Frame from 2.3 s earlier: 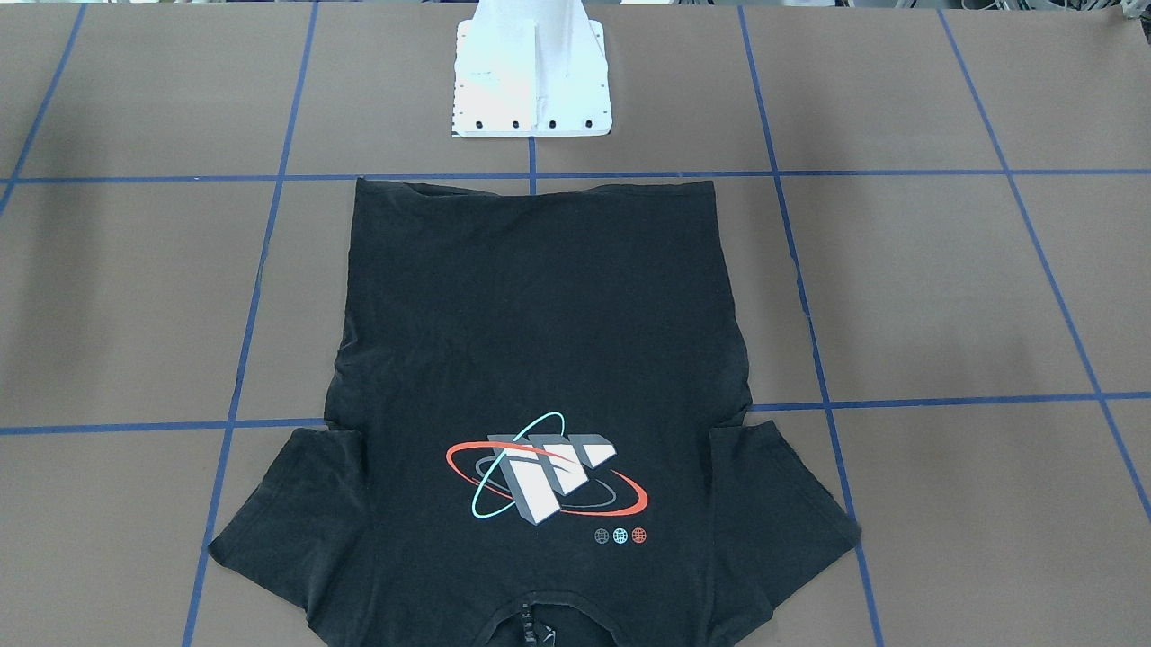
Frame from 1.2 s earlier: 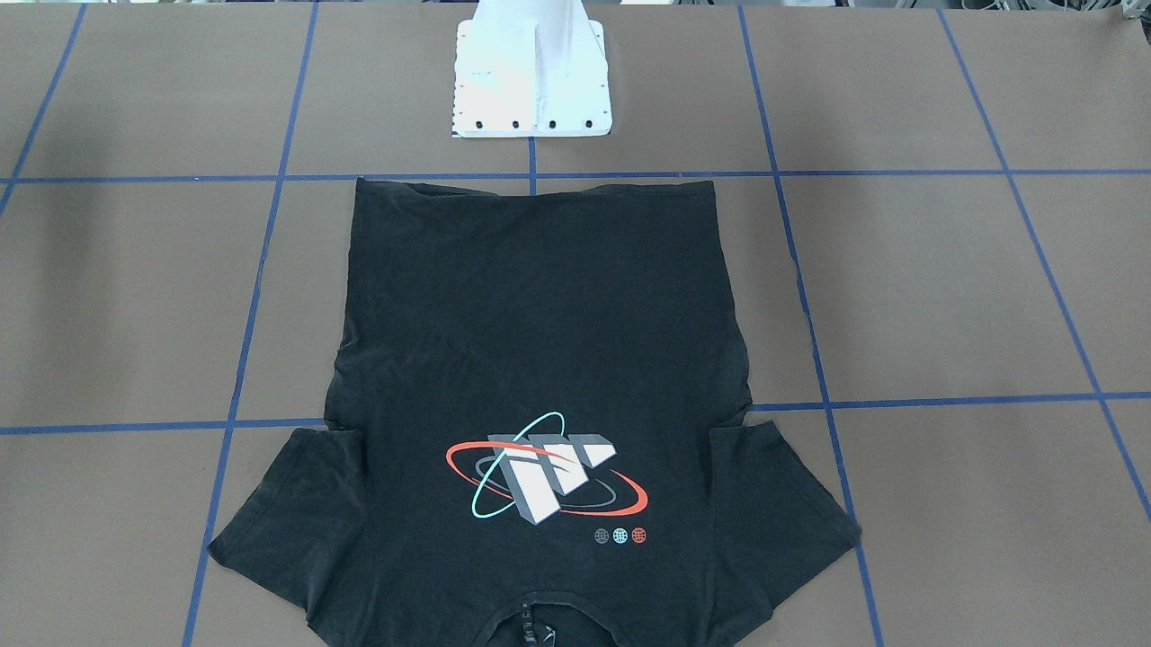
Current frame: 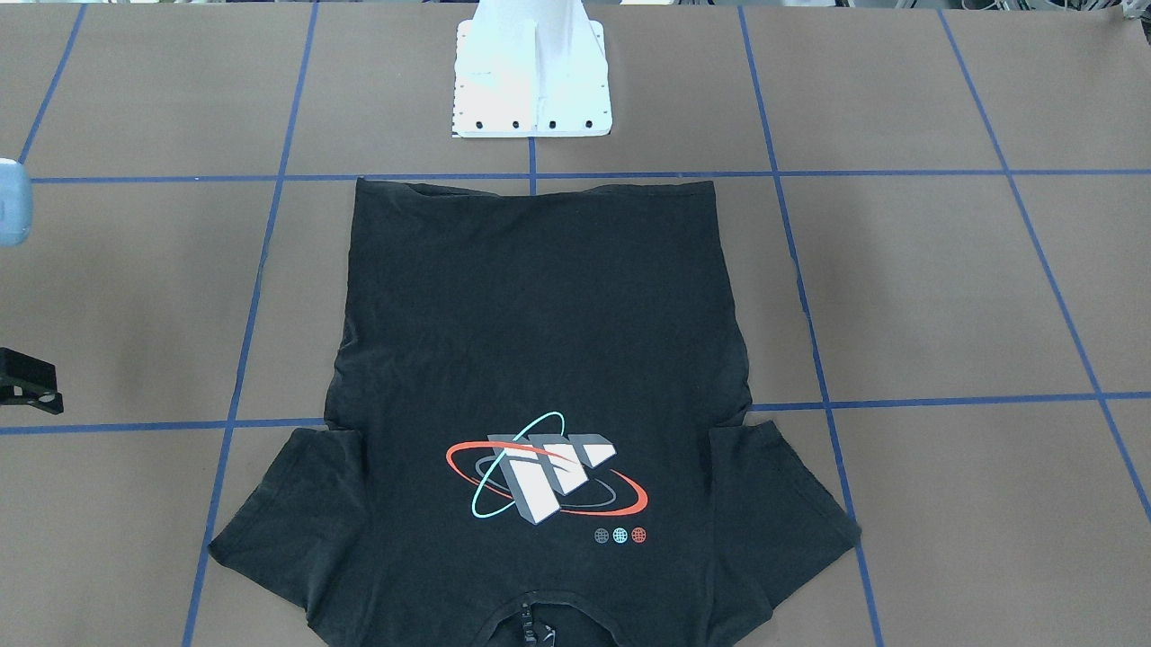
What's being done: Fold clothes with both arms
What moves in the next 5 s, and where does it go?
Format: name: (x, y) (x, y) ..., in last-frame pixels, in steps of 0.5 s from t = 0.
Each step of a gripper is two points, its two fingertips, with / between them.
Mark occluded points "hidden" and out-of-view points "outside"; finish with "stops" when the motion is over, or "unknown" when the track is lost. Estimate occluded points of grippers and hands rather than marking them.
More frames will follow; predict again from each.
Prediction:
robot's left gripper: outside outside/(1112, 367) outside/(1077, 369) stops
robot's right gripper: (55, 405)/outside (160, 490)/(78, 514) (238, 542)/(162, 563) (248, 550)/(185, 567) (238, 548)/(193, 561) (224, 557)/(218, 559) (239, 561)/(238, 561) (330, 536)/(329, 536) (428, 530)/(428, 530) (457, 533)/(456, 533) (463, 532)/(462, 532)

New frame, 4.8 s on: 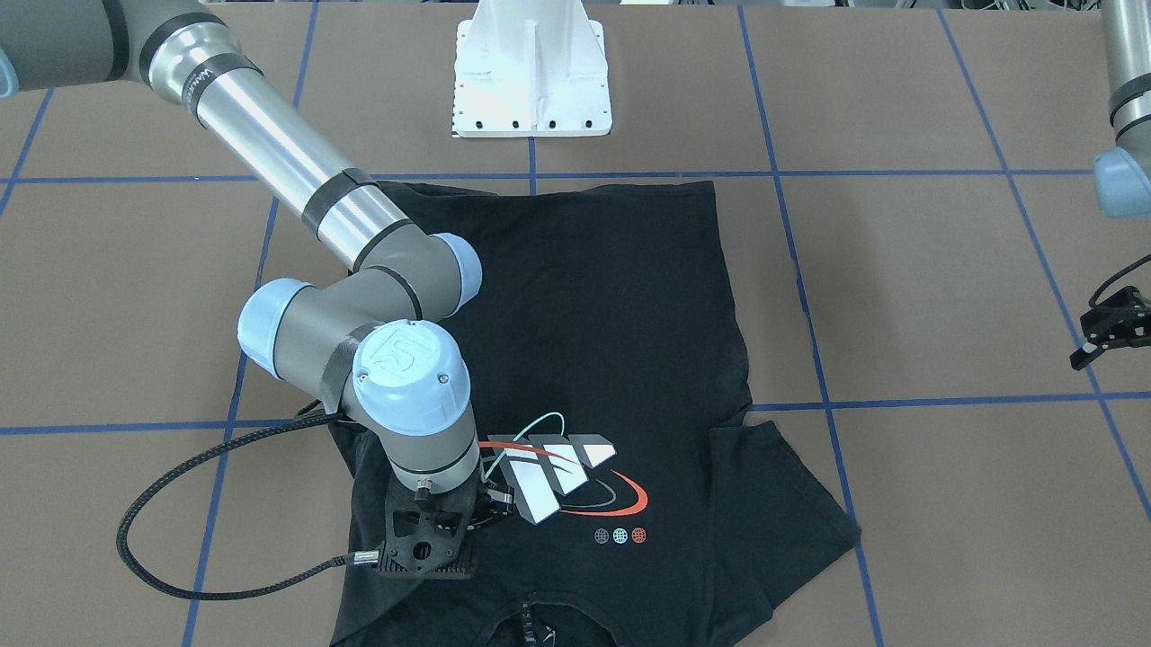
robot's left gripper: outside/(1076, 367) (1138, 401)/(1063, 369) (1085, 426)/(1010, 400) (996, 472)/(926, 460) (921, 505)/(854, 504) (903, 534)/(839, 535) (873, 535)/(832, 535) (855, 537)/(844, 536) (848, 540)/(846, 540) (799, 527)/(797, 527) (676, 501)/(674, 501)
robot's right gripper: (462, 532)/(461, 532) (479, 532)/(457, 531) (498, 534)/(419, 531) (411, 532)/(329, 536) (267, 506)/(183, 519) (241, 497)/(157, 513) (241, 497)/(157, 513) (242, 497)/(159, 513) stops

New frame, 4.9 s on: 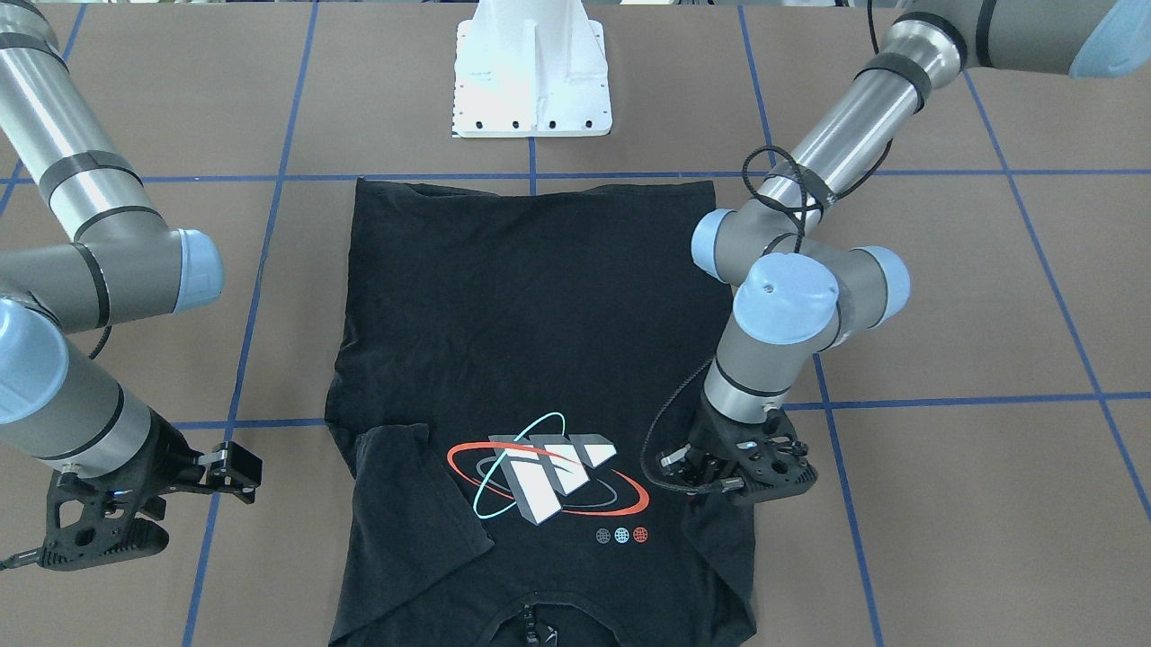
robot's left gripper: (695, 500)/(693, 501) (643, 508)/(641, 509) (646, 504)/(616, 511) (684, 428)/(617, 427) (731, 326)/(673, 316) (740, 248)/(687, 237) (713, 203)/(663, 195) (723, 197)/(675, 190) (721, 194)/(675, 189) (702, 193)/(684, 191) (696, 190)/(695, 190)
robot's right gripper: (250, 496)/(167, 512) (253, 494)/(170, 510) (257, 492)/(174, 508) (273, 452)/(195, 464) (308, 328)/(240, 336) (328, 223)/(266, 228) (330, 194)/(268, 199) stops

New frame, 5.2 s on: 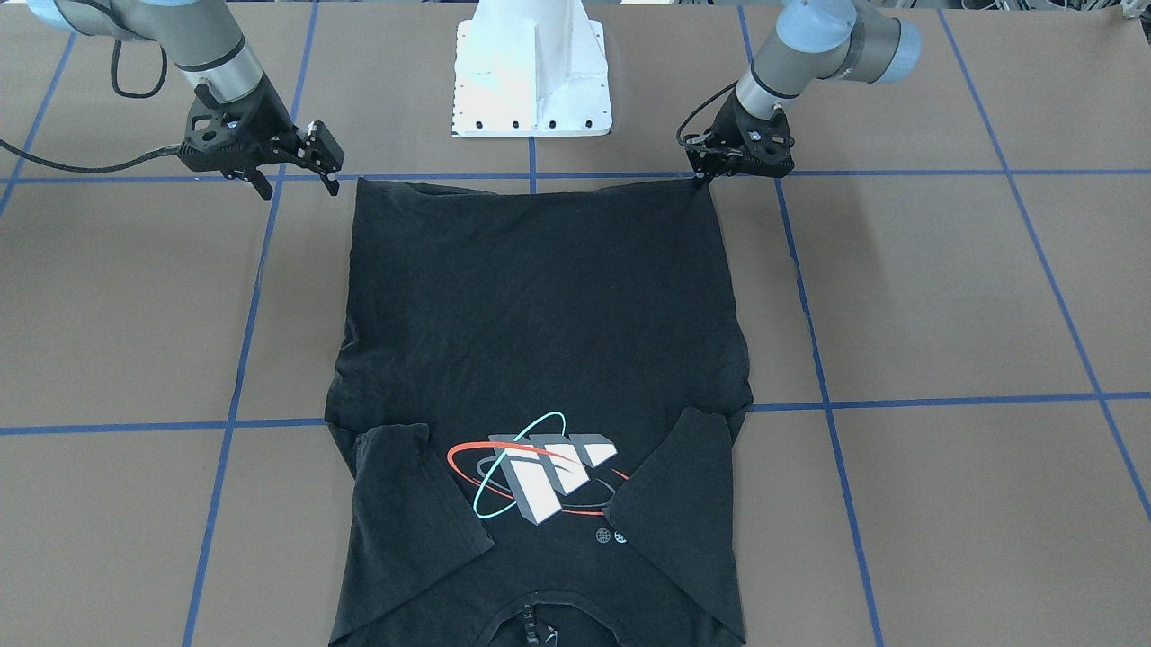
black printed T-shirt: (538, 422) (538, 422) (538, 422) (538, 422) (538, 421) (538, 420) (538, 419) (536, 396) (532, 346) (530, 333) (530, 350)
robot's left gripper: (699, 188)/(697, 188) (699, 186)/(698, 185) (698, 184)/(697, 184) (697, 183)/(696, 182) (695, 180)/(694, 180) (694, 180)/(692, 179) (693, 179)/(691, 179) (689, 163)/(687, 162) (686, 104)/(685, 104) (699, 67)/(698, 67) (714, 164)/(712, 163)
robot's right gripper: (335, 194)/(274, 198) (362, 191)/(304, 192) (388, 186)/(333, 185) (392, 189)/(343, 189) (386, 193)/(351, 192) (378, 193)/(364, 193) (370, 190)/(370, 190) (372, 162)/(372, 162) (362, 89)/(361, 89) (354, 54)/(353, 54) (345, 110)/(344, 110)

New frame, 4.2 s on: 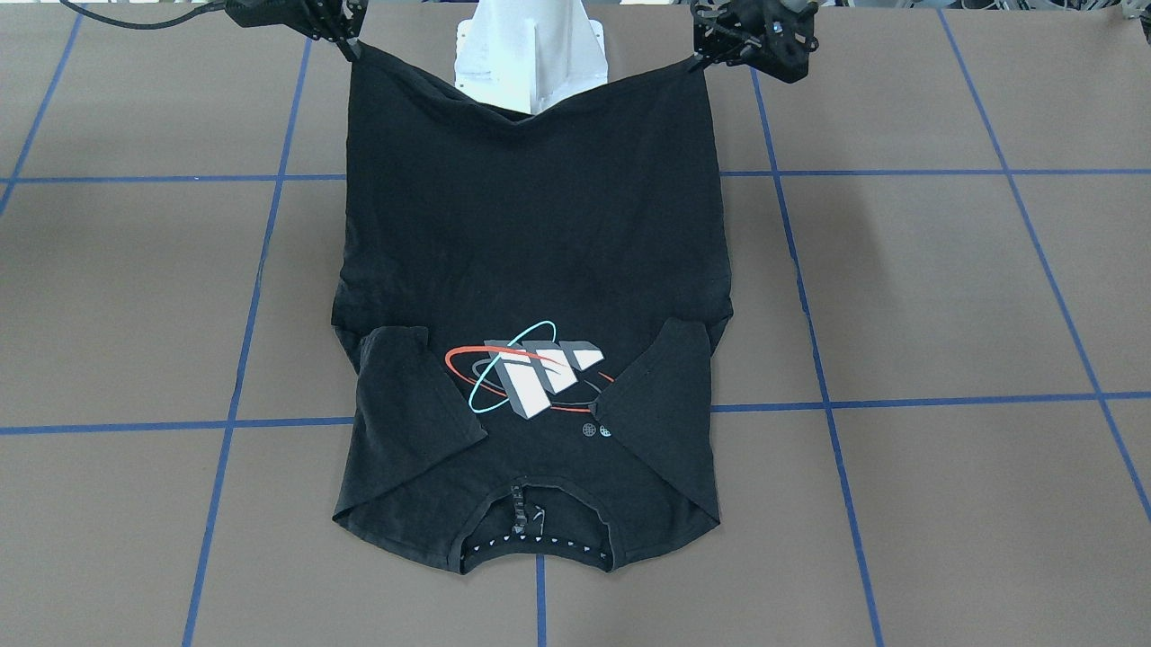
black printed T-shirt: (530, 323) (530, 341) (530, 358) (530, 374) (531, 389) (533, 400) (534, 411) (537, 421) stops
robot's left gripper: (692, 70)/(691, 69) (707, 102)/(706, 102) (718, 209)/(716, 209) (734, 264)/(732, 263) (744, 309)/(742, 309) (744, 389)/(742, 389) (750, 438)/(748, 438) (757, 484)/(755, 485) (772, 492)/(770, 492) (784, 497)/(751, 494) (826, 457)/(757, 441)
robot's right gripper: (357, 58)/(357, 58) (348, 70)/(347, 70) (342, 150)/(342, 150) (313, 197)/(313, 197) (314, 269)/(313, 268) (308, 341)/(307, 340) (299, 387)/(298, 387) (304, 426)/(304, 426) (301, 446)/(300, 446) (291, 459)/(281, 456) (317, 452)/(247, 441)

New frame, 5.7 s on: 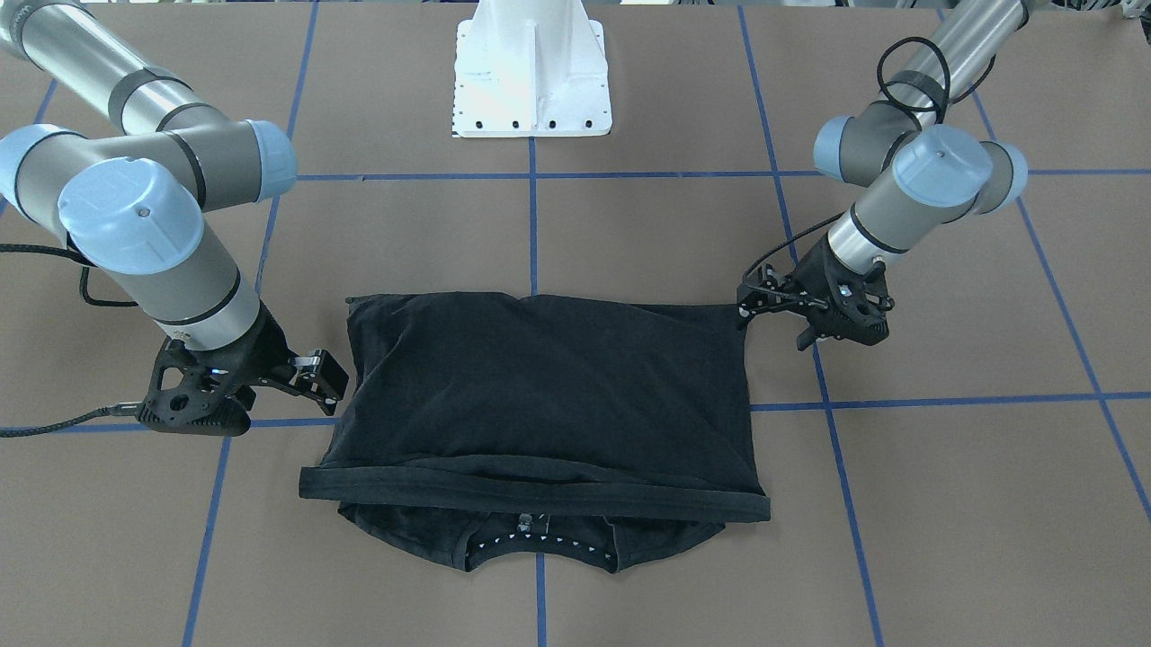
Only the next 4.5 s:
black printed T-shirt: (543, 422) (543, 422) (543, 422) (555, 423) (598, 425) (639, 434) (676, 458) (705, 476) stops
robot's left gripper: (796, 347)/(740, 327) (760, 316)/(709, 298) (745, 314)/(711, 302) (726, 309)/(724, 308) (765, 321)/(763, 320) (872, 411)/(869, 410) (923, 537)/(920, 536) (970, 558)/(944, 550) (999, 521)/(924, 495) (996, 512)/(921, 489)
robot's right gripper: (331, 409)/(255, 405) (334, 401)/(259, 398) (336, 399)/(261, 395) (338, 397)/(264, 394) (343, 393)/(269, 391) (352, 389)/(278, 387) (364, 381)/(291, 381) (395, 372)/(323, 374) (488, 388)/(418, 387) (547, 393)/(484, 389)

